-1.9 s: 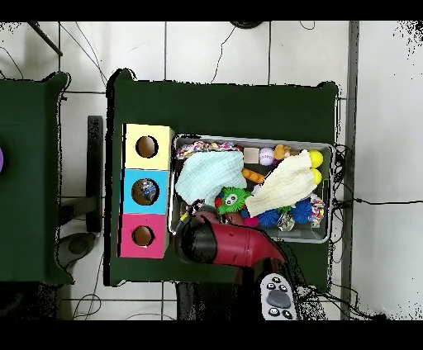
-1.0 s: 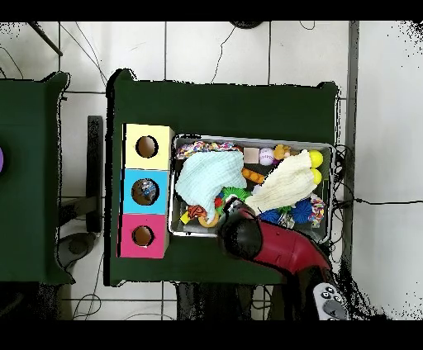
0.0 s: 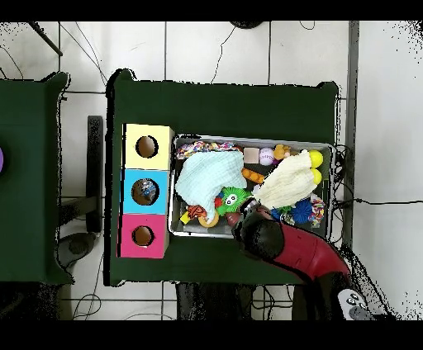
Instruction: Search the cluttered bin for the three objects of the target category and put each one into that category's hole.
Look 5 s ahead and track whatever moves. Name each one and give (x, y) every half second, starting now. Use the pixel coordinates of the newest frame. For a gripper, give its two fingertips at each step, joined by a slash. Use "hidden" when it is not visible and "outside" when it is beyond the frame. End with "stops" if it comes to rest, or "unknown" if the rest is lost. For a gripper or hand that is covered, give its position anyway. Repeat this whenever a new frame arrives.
gripper: (255, 203)/(264, 213) (256, 202)/(265, 211) (259, 198)/(268, 207) (264, 191)/(273, 200) (274, 184)/(283, 194) (286, 196)/(295, 205) (298, 211)/(308, 220) (302, 211)/(308, 216) (307, 212)/(307, 212) (306, 213)/(306, 213) (305, 219)/(305, 219)

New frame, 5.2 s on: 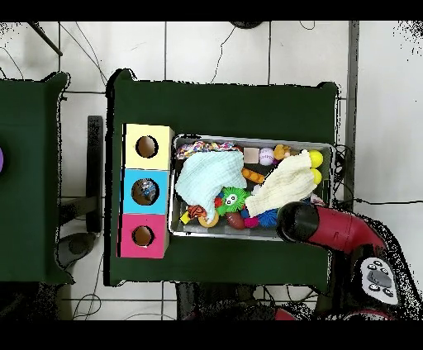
blue spiky ball: (268, 217) (268, 217) (268, 217) (268, 217) (268, 217) (268, 217) (268, 217) (264, 217) (258, 216) (251, 218) (247, 221)
blue spiky ball: (301, 211) (301, 211) (301, 211) (301, 211) (301, 210) (301, 210) (301, 209) (297, 208) (290, 209) (286, 211) (284, 211)
crumpled foil ball: hidden hidden hidden (286, 223) (286, 223) (286, 223) (286, 223) (281, 222) (272, 221) (267, 221) (263, 221)
multicoloured rope ball: (317, 210) (317, 210) (317, 210) (317, 210) (317, 209) (317, 209) (317, 208) (314, 210) (311, 217) stops
small brown football: (235, 221) (235, 221) (235, 221) (235, 221) (235, 221) (235, 221) (235, 221) (234, 220) (231, 220) (227, 220) (222, 220)
pink and blue spiky toy: (249, 219) (249, 219) (249, 219) (249, 219) (249, 219) (249, 219) (249, 219) (247, 219) (243, 219) (239, 220) (233, 221)
gripper: (305, 221)/(305, 221) (306, 228)/(306, 228) (305, 233)/(305, 233) (307, 229)/(307, 229) (311, 227)/(311, 227) (310, 221)/(310, 221) (308, 219)/(308, 219) (294, 215)/(294, 215) (280, 217)/(280, 217) (275, 216)/(275, 216) (269, 214)/(269, 214)

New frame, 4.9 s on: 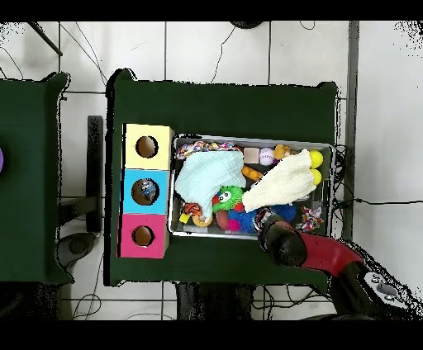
blue spiky ball: (284, 211) (283, 213) (287, 217) (290, 216) (290, 216) (292, 214) (292, 214) (292, 215) hidden hidden hidden
gripper: (270, 214)/(270, 214) (265, 209)/(265, 209) (255, 206)/(255, 206) (244, 201)/(244, 201) (245, 205)/(245, 205) (253, 210)/(253, 210) (259, 204)/(259, 204) (263, 200)/(263, 200) (267, 200)/(267, 200) (275, 193)/(278, 195) (273, 189)/(282, 197)

